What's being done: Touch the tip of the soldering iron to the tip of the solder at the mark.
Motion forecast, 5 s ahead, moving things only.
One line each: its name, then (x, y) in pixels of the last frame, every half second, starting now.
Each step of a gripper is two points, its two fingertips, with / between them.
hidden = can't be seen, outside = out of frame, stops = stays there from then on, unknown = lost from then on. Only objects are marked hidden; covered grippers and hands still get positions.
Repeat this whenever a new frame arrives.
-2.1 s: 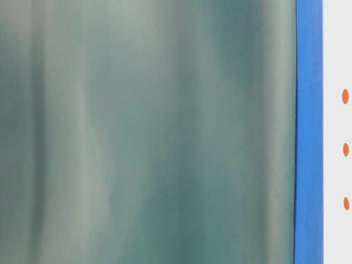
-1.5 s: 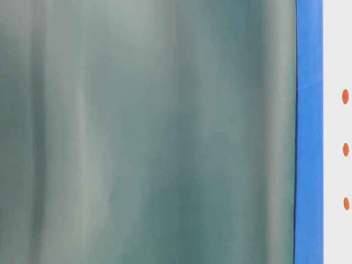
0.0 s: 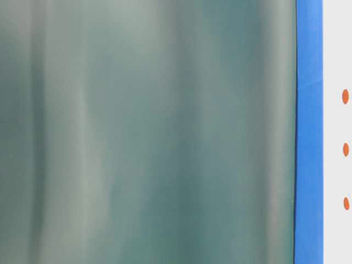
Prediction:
red soldering iron: hidden hidden hidden hidden hidden (283, 29) (280, 45) (278, 61) (278, 72) (278, 72) (286, 80)
yellow solder wire: hidden hidden hidden hidden hidden (288, 217) (303, 223) (319, 229) (335, 239) (343, 233) (345, 231)
left gripper: outside outside outside outside outside (275, 246)/(278, 252) (290, 249)/(293, 255) (306, 251)/(309, 257) (318, 260)/(321, 263) (330, 254)/(332, 260) (334, 252)/(337, 259)
right gripper: outside outside outside outside outside (291, 2)/(286, 0) (290, 24)/(285, 21) (289, 45)/(285, 41) (290, 59)/(286, 55) (290, 59)/(286, 55) (298, 67)/(294, 63)

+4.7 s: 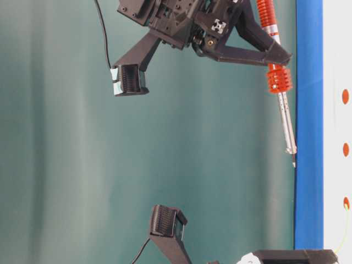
red soldering iron: (278, 72) (291, 85) (304, 98) (319, 108) (322, 111) stops
yellow solder wire: (345, 231) (345, 231) (345, 231) (345, 231) (345, 231) (345, 231) (346, 231) (347, 232) (347, 232) (347, 233) (336, 241)
right gripper: (290, 59)/(286, 55) (303, 72)/(299, 68) (316, 85)/(311, 81) (331, 94)/(326, 90) (334, 96)/(329, 92) stops

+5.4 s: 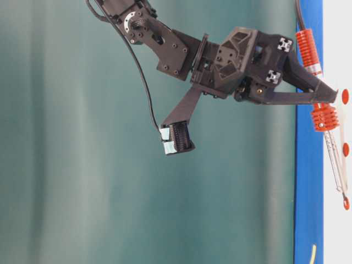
red soldering iron: (323, 112) (307, 84) (291, 55) (287, 50) (290, 48) (294, 49) (305, 52) (316, 56) (326, 58) stops
yellow solder wire: (313, 255) (314, 255) (314, 256) (309, 228) (324, 185) (334, 190) stops
left gripper: outside outside outside outside (315, 195)/(318, 201) (331, 190)/(333, 196) stops
right gripper: (336, 97)/(331, 93) (319, 66)/(314, 62) (302, 34)/(297, 30) (298, 29)/(293, 25) (301, 26)/(296, 22) (305, 27)/(300, 24) (317, 32)/(312, 28) (329, 37)/(324, 33) (338, 40)/(333, 36) stops

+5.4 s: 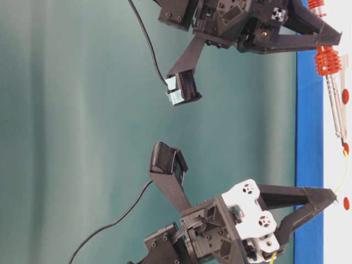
red soldering iron: (327, 58) (327, 58) (327, 58) (326, 56) (325, 52) (311, 28) (307, 27) (313, 26) (315, 25) (318, 25) (320, 27)
yellow solder wire: (335, 192) (335, 195) (335, 198) (321, 220) (307, 239) (306, 233) (303, 211) (277, 182) (265, 176) (271, 175) (273, 177)
left gripper: (333, 191)/(335, 197) (332, 195)/(335, 201) (332, 199)/(335, 205) outside outside outside (287, 232)/(289, 238) (302, 157)/(305, 164) (313, 132)/(316, 138) (324, 130)/(327, 136) (326, 132)/(329, 138)
right gripper: (340, 39)/(335, 35) (340, 39)/(335, 35) (340, 39)/(335, 35) (339, 35)/(334, 31) (338, 31)/(333, 27) outside outside outside outside outside outside

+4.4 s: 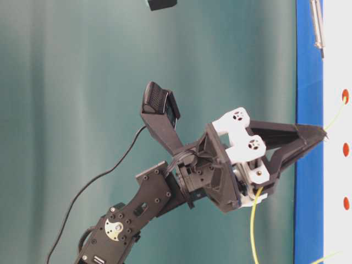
red soldering iron: (318, 25) (319, 27) (329, 30) (331, 31) (331, 31) (331, 31) (331, 31) (331, 31) (331, 31) (326, 30) (295, 28)
yellow solder wire: (271, 175) (273, 177) (273, 177) (274, 177) (274, 178) (274, 178) (274, 178) (274, 178) (275, 178) (277, 183) (274, 194)
left gripper: (323, 129)/(326, 135) (326, 132)/(328, 138) (326, 132)/(329, 138) (326, 132)/(329, 138) (327, 132)/(330, 138) (327, 132)/(330, 138) (327, 132)/(330, 138) (328, 132)/(330, 138) (328, 133)/(331, 139) (327, 141)/(330, 147) (302, 177)/(305, 184)

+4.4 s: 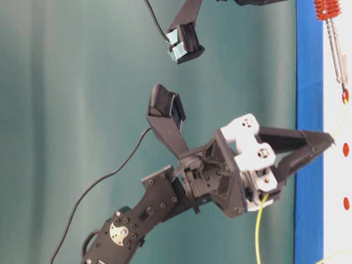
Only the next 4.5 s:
red soldering iron: (331, 31) (300, 28) (270, 26) (239, 23) (216, 28) hidden hidden hidden hidden hidden
yellow solder wire: (278, 181) (275, 192) (272, 204) (268, 215) (266, 231) hidden hidden hidden hidden hidden
left gripper: (331, 135)/(333, 141) (306, 172)/(309, 178) (281, 208)/(284, 215) (256, 245)/(260, 252) outside outside outside outside outside outside

